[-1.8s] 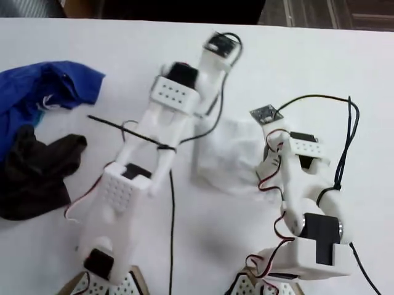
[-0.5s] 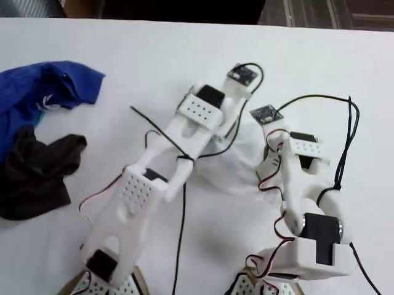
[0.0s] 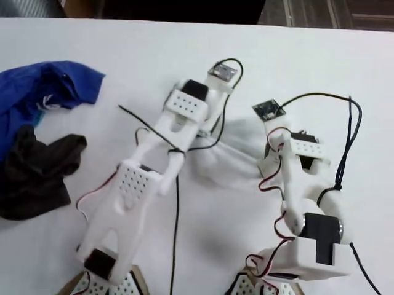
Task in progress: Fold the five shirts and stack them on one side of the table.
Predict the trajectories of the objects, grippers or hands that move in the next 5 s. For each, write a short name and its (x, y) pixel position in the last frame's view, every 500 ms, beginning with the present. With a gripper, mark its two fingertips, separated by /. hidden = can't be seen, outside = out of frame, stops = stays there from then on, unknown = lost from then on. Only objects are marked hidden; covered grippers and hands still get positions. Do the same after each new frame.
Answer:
white shirt: (241, 155) (243, 154) (242, 154) (241, 154) (240, 154) (253, 151) (305, 140) (333, 136) (336, 139) (337, 141) (337, 143)
left gripper: (197, 135)/(203, 136) (201, 143)/(207, 145) (195, 154)/(201, 155) (141, 145)/(147, 147) (131, 150)/(137, 152) (131, 151)/(137, 153) (130, 151)/(137, 153) (130, 151)/(137, 153) (130, 151)/(137, 153) (128, 139)/(135, 141) (66, 128)/(76, 127)
right gripper: (263, 173)/(267, 167) (278, 167)/(282, 154) (275, 158)/(278, 139) (264, 159)/(264, 139) (263, 159)/(263, 149) (281, 155)/(283, 148) (337, 140)/(340, 134) (365, 134)/(368, 128) (370, 134)/(373, 126) (371, 128)/(380, 115) (360, 123)/(373, 104)

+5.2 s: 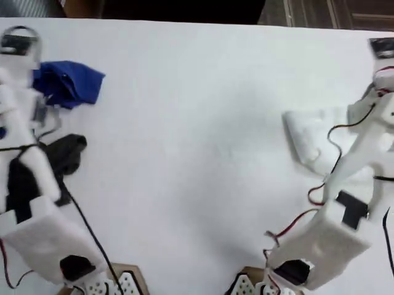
blue shirt: (39, 97) (39, 97) (39, 97) (39, 97) (39, 97) (65, 105) (107, 118) (167, 143) (183, 172) (182, 165) (182, 165)
left gripper: (26, 126)/(38, 123) (0, 125)/(2, 114) (2, 117)/(4, 111) (10, 106)/(19, 102) (3, 110)/(5, 107) (42, 118)/(43, 116) (111, 127)/(115, 128) (172, 148)/(179, 152) (152, 150)/(165, 153) (54, 125)/(78, 117) (60, 149)/(90, 146)
right gripper: (353, 123)/(367, 102) (313, 179)/(326, 148) (309, 193)/(322, 162) (305, 197)/(317, 167) (305, 196)/(317, 166) (306, 195)/(317, 165) (307, 193)/(318, 163) (307, 192)/(318, 162) (300, 191)/(311, 162) (267, 188)/(272, 161) (207, 188)/(204, 173)

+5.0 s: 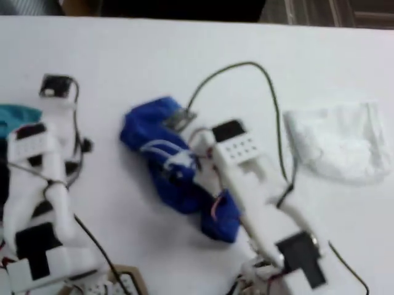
blue shirt: (182, 165) (207, 159) (214, 151) (218, 150) (220, 151) (223, 147) (232, 133) (234, 134) (240, 135) (238, 134) (240, 127)
left gripper: (60, 149)/(90, 146) (91, 147)/(119, 149) stops
right gripper: (207, 188)/(204, 173) (251, 161)/(254, 155) (256, 147)/(258, 139) (246, 147)/(249, 133) (215, 167)/(214, 148) (207, 158)/(206, 149) (231, 114)/(233, 106) (235, 124)/(237, 106) (214, 145)/(212, 126) (230, 142)/(230, 135) (242, 117)/(244, 110)

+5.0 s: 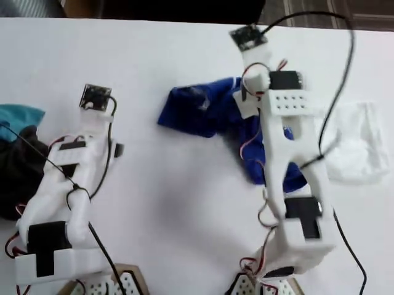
blue shirt: (240, 127) (229, 138) (230, 143) (231, 144) (228, 144) (228, 143) (229, 142) (229, 141) (229, 141) (229, 143) (229, 144)
right gripper: (242, 117)/(244, 110) (241, 135)/(245, 128) (263, 137)/(266, 128) (272, 138)/(276, 118) (239, 167)/(238, 149) (245, 152)/(245, 141) (247, 146)/(249, 135) (231, 163)/(230, 150) (219, 174)/(216, 159) (222, 161)/(221, 148) (225, 147)/(226, 137)

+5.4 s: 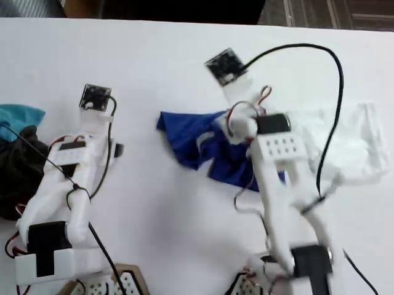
right gripper: (228, 136)/(230, 128) (242, 121)/(246, 107) (243, 114)/(247, 98) (225, 120)/(226, 108) (215, 124)/(215, 113) (217, 124)/(216, 111) (206, 127)/(204, 110) (208, 133)/(207, 117) (207, 124)/(207, 113) (207, 124)/(206, 112) (210, 117)/(210, 107)

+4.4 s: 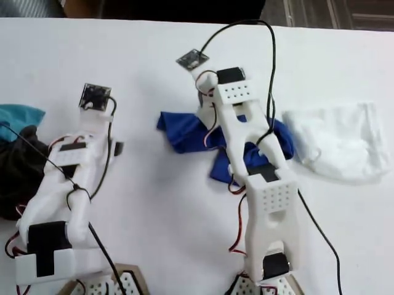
blue shirt: (233, 145) (234, 143) (233, 143) (233, 144) (233, 143) (232, 135) (236, 128) (243, 122) stops
left gripper: (92, 147)/(121, 148) (92, 147)/(121, 148) (92, 147)/(121, 148) (92, 147)/(121, 148) (92, 147)/(121, 148) (92, 147)/(121, 148) (134, 148)/(158, 158) (181, 151)/(199, 171) (198, 149)/(214, 167) (207, 143)/(223, 159) (224, 156)/(239, 176)
right gripper: (207, 125)/(206, 113) (210, 117)/(210, 107) (209, 120)/(209, 109) (209, 122)/(209, 112) (218, 116)/(218, 108) (228, 97)/(230, 88) (255, 80)/(258, 72) (284, 68)/(286, 60) (288, 68)/(291, 60) stops

